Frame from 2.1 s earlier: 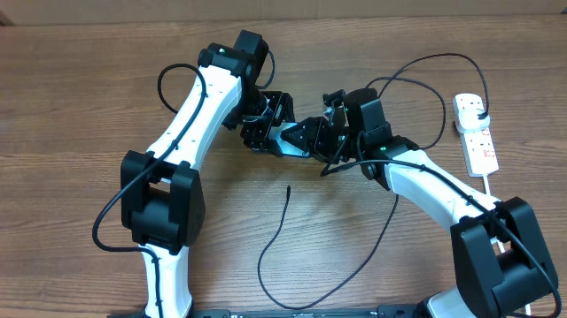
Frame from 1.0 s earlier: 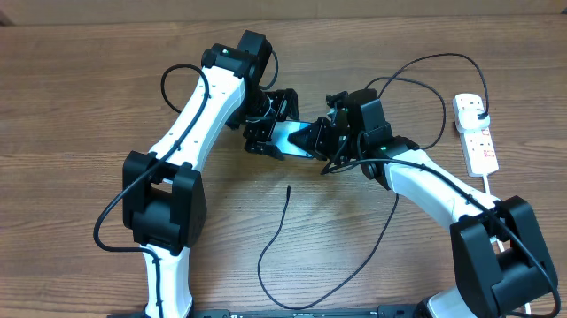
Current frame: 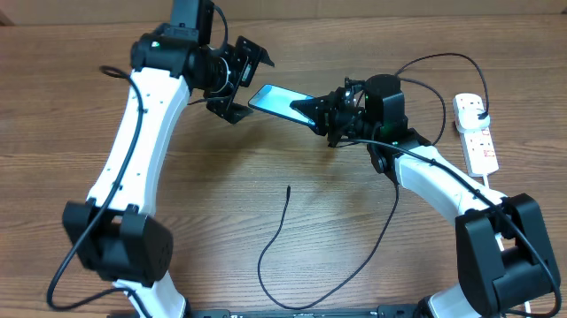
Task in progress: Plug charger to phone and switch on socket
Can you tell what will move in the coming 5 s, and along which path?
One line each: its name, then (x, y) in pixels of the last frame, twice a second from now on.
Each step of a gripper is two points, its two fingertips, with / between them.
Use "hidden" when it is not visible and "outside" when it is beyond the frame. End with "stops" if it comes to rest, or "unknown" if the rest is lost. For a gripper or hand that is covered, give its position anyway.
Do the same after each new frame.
Galaxy smartphone with blue screen: (283, 105) (283, 99) (283, 92) (283, 88) (283, 88) (283, 87) stops
robot's left gripper: (251, 107)/(270, 63) (241, 99)/(261, 54) (248, 103)/(269, 58) (247, 104)/(266, 58) (252, 99)/(274, 55) (254, 99)/(278, 57) (257, 98)/(281, 56) (263, 100)/(284, 60) (267, 97)/(285, 56) (269, 99)/(287, 56) (270, 97)/(283, 62)
robot's right gripper: (294, 107)/(294, 107) (292, 97)/(292, 97) (283, 91)/(283, 91) (283, 87)/(283, 87) (283, 87)/(283, 87) stops

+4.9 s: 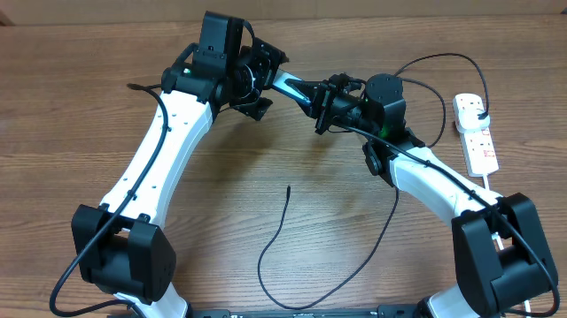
Galaxy smartphone with blue screen: (286, 86) (286, 84) (285, 87) (285, 87) (284, 88) (262, 88) (238, 87) (219, 104) (208, 102) (183, 91) (183, 91)
robot's left gripper: (270, 98)/(284, 60) (272, 91)/(280, 69) (274, 86)/(279, 72) (277, 79)/(279, 74) (276, 82)/(277, 78) (276, 82)/(276, 81) (244, 71)/(244, 71) (225, 87)/(225, 87) (218, 83)/(218, 83) (194, 73)/(194, 73) (194, 73)/(194, 73)
robot's right gripper: (288, 86)/(288, 86) (287, 84)/(287, 84) (286, 86)/(286, 86) (287, 86)/(287, 86) (286, 83)/(284, 91) (288, 71)/(281, 103) (282, 78)/(279, 118) (283, 98)/(285, 123) (286, 83)/(290, 104) (292, 99)/(322, 121) (277, 171)/(319, 177)

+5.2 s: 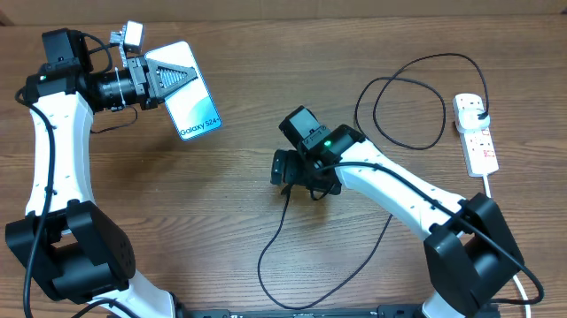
Galaxy smartphone with blue screen: (183, 91) (183, 90) (183, 88) (182, 86) (181, 84) (167, 58) (162, 57) (165, 57) (175, 58) stops
black charger cable plug: (288, 192) (288, 192) hidden hidden hidden (215, 154) (198, 125) (200, 114) stops
robot's left gripper: (194, 73)/(194, 73) (194, 73)/(194, 73) (193, 71)/(193, 71) (192, 69)/(192, 68) (192, 66)/(192, 66) (176, 40)/(176, 40) (170, 38)/(170, 38) (174, 38)/(174, 38) (184, 39)/(184, 39) stops
robot's right gripper: (279, 177)/(319, 184) (278, 182)/(314, 189) (272, 196)/(306, 202) (289, 200)/(299, 201) (284, 204)/(284, 204) (216, 162)/(216, 162) (201, 136)/(201, 136) (202, 124)/(202, 124) stops

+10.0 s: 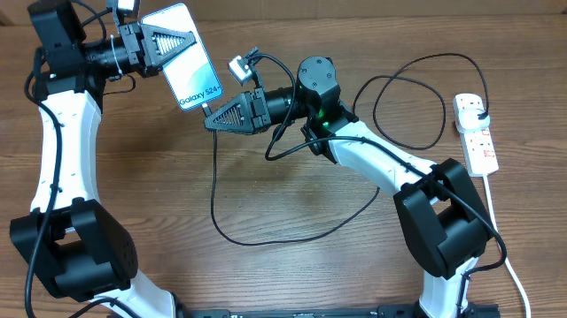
Galaxy smartphone with blue screen: (182, 57) (183, 57) (184, 57) (184, 57) (182, 57) (166, 58) (181, 77) (204, 100) (254, 124) (281, 133) (282, 131)
black charger cable plug: (207, 111) (209, 111) (209, 110) (209, 110) (206, 110) (192, 111) (203, 128) (221, 149) (259, 169) (285, 171) (289, 167)
robot's left gripper: (194, 39)/(194, 39) (196, 39)/(196, 39) (196, 39)/(196, 39) (198, 39)/(198, 39) (201, 41)/(201, 40) (183, 40)/(183, 40) (164, 40)/(164, 40) (203, 77)/(203, 77) (273, 116)/(273, 116) (290, 121)/(290, 120) (288, 120)/(288, 120)
robot's right gripper: (209, 122)/(209, 122) (209, 123)/(209, 123) (209, 122)/(209, 122) (209, 119)/(209, 119) (209, 112)/(210, 113) (222, 96)/(227, 102) (270, 106)/(289, 131) (351, 98)/(381, 122) (367, 105)/(402, 125) (367, 110)/(404, 130) (367, 110)/(404, 130)

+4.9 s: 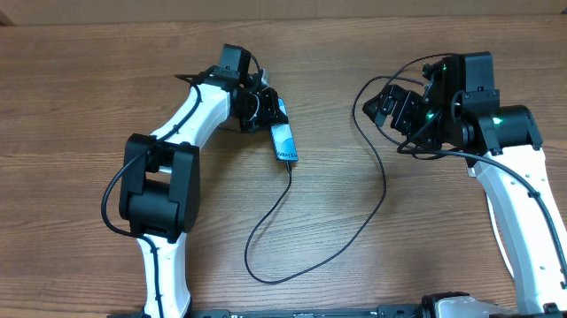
Galaxy smartphone with blue screen: (282, 131) (283, 133) (281, 135) (280, 141) (280, 146) (281, 146) (282, 146) stops
black charger cable plug: (289, 166) (291, 169) (288, 170) (289, 176) (289, 179) (288, 180) (288, 182) stops
robot's left gripper: (286, 120)/(286, 120) (287, 122)/(287, 122) (283, 124)/(284, 123) (282, 131)/(283, 130) (276, 137)/(284, 133) (274, 138)/(285, 133) (274, 139)/(285, 134) stops

